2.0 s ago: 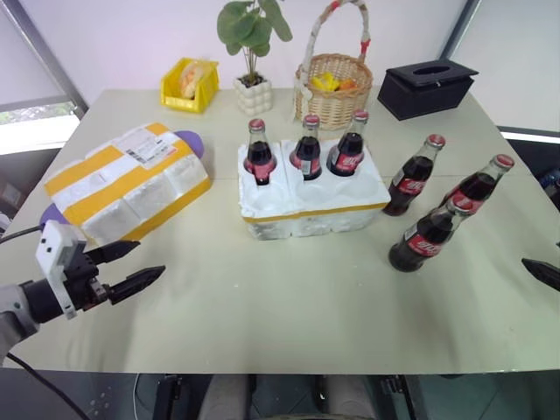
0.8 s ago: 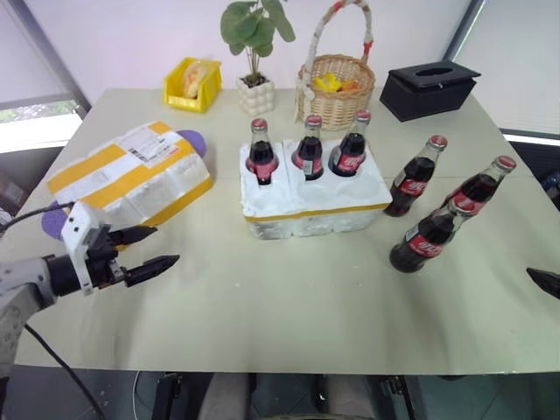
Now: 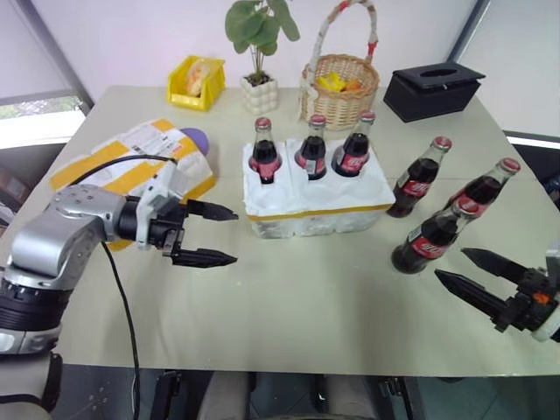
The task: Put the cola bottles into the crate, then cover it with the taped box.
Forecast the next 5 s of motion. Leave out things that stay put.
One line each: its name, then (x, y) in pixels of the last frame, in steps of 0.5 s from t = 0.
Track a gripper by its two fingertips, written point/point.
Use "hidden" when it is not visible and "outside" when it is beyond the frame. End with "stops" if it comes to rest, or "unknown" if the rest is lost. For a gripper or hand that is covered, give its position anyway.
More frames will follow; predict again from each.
glass cola bottle: (428, 237) (428, 237) (429, 236) (436, 227) (444, 191) (337, 140) (296, 136) (277, 148) (259, 162) (257, 180) (255, 181)
glass cola bottle: (413, 179) (413, 179) (413, 179) (412, 178) (407, 174) (407, 174) (407, 174) (407, 174) (407, 174) (402, 171) (402, 171)
white foam box with yellow tape: (130, 184) (130, 184) (130, 184) (129, 183) (125, 182) (119, 181) stops
left gripper: (239, 217)/(238, 260) (241, 211)/(239, 254) (245, 206)/(244, 250) (245, 204)/(244, 246) (238, 197)/(240, 238) (223, 192)/(230, 231) (216, 185)/(225, 224) (211, 178)/(223, 216) (207, 171)/(220, 208) (215, 169)/(228, 207) (250, 176)/(256, 220)
right gripper: (434, 270)/(460, 249) (427, 257)/(452, 238) (409, 246)/(435, 228) (412, 232)/(434, 219) (419, 202)/(442, 187) (313, 150)/(332, 138) (274, 150)/(291, 134) (256, 163)/(272, 144) (239, 179)/(255, 157) (240, 197)/(257, 166) (325, 229)/(345, 199)

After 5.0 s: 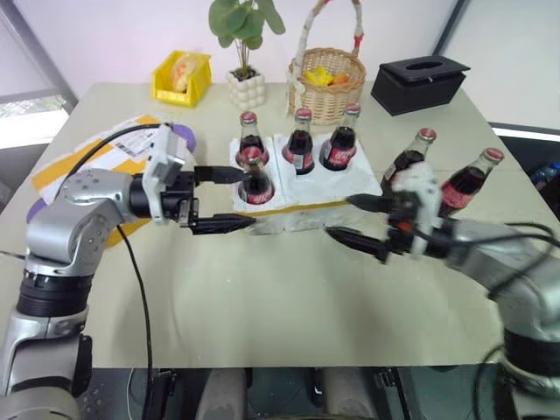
glass cola bottle: (460, 191) (460, 191) (454, 190) (454, 190) (454, 190) (455, 189) (456, 188) (462, 164) (410, 115) (363, 125) (331, 148)
right gripper: (325, 229)/(345, 199) (465, 247)/(505, 241) (473, 213)/(514, 211) (452, 192)/(492, 188) (440, 189)/(478, 184) (436, 188)/(469, 183) (432, 187)/(459, 181) (435, 167)/(463, 162) (380, 131)/(407, 116) (335, 143)/(361, 127) (306, 162)/(330, 148)

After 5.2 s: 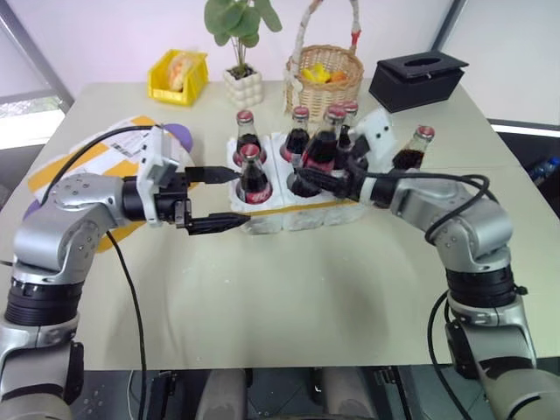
glass cola bottle: (318, 157) (313, 168) (309, 174) stops
glass cola bottle: (402, 171) (402, 171) (402, 171) (402, 171) (402, 171) (399, 171) (407, 173) (421, 124) (398, 113) (357, 147) (351, 169)
left gripper: (242, 175)/(251, 218) (247, 175)/(255, 220) (258, 178)/(264, 226) (276, 181)/(278, 230) (285, 180)/(287, 229) (282, 179)/(285, 227) stops
right gripper: (295, 170)/(318, 156) (319, 189)/(346, 171) (360, 205)/(393, 188) (396, 199)/(435, 190) (394, 180)/(432, 175) (379, 173)/(413, 169) (383, 173)/(412, 167) (390, 129)/(419, 121) (366, 122)/(395, 113) (332, 156)/(360, 146) (329, 171)/(364, 158)

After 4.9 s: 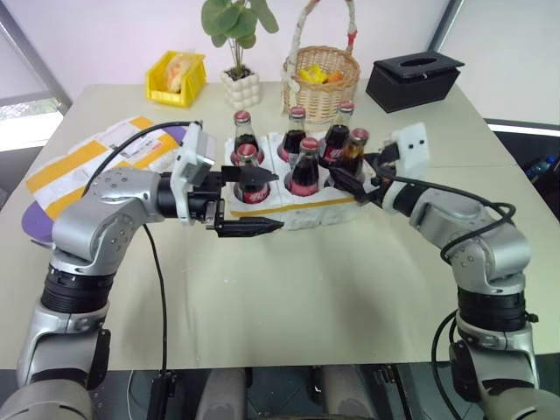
white foam box with yellow tape: (118, 180) (118, 180) (118, 180) (118, 180) (118, 180) (119, 179) (121, 175) (122, 172) (130, 165) (133, 160) (133, 157)
left gripper: (279, 177)/(284, 224) (232, 174)/(246, 220) (173, 172)/(197, 215) (82, 176)/(117, 220) (37, 188)/(72, 225) (36, 198)/(65, 228) (48, 196)/(71, 223) (48, 199)/(63, 217) (66, 192)/(74, 207) (71, 187)/(77, 198) (72, 182)/(78, 191)
right gripper: (329, 169)/(363, 156) (350, 194)/(379, 170) (377, 222)/(397, 185) (391, 237)/(404, 193) (393, 234)/(407, 191) (402, 230)/(418, 189) (413, 228)/(434, 186) (415, 222)/(440, 181) (417, 218)/(443, 178) (413, 221)/(438, 180) (409, 225)/(435, 182)

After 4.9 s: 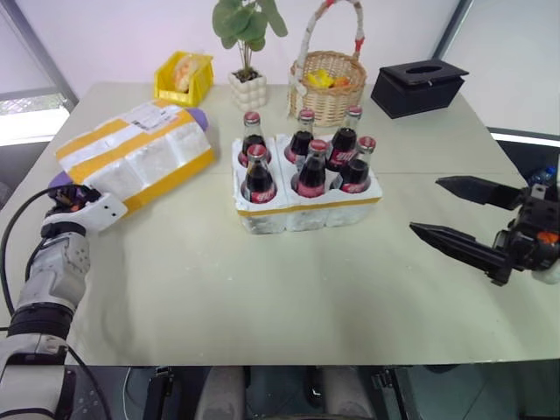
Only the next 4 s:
white foam box with yellow tape: (135, 157) (163, 120) (200, 72) (249, 57) (276, 82) (304, 107) (313, 123) (309, 134) (305, 146)
left gripper: (74, 182)/(80, 191) (84, 133)/(91, 142) (99, 72)/(108, 82) (134, 42)/(143, 52) (168, 62)/(174, 72) (202, 82)/(206, 92) (213, 103)/(217, 119) (205, 130)/(211, 162) (198, 156)/(204, 205)
right gripper: (409, 224)/(435, 181) (412, 223)/(439, 182) (416, 221)/(444, 182) (419, 219)/(447, 182) (414, 218)/(442, 183) (409, 217)/(438, 183) (407, 217)/(436, 184) (409, 217)/(437, 184) (412, 216)/(437, 184)

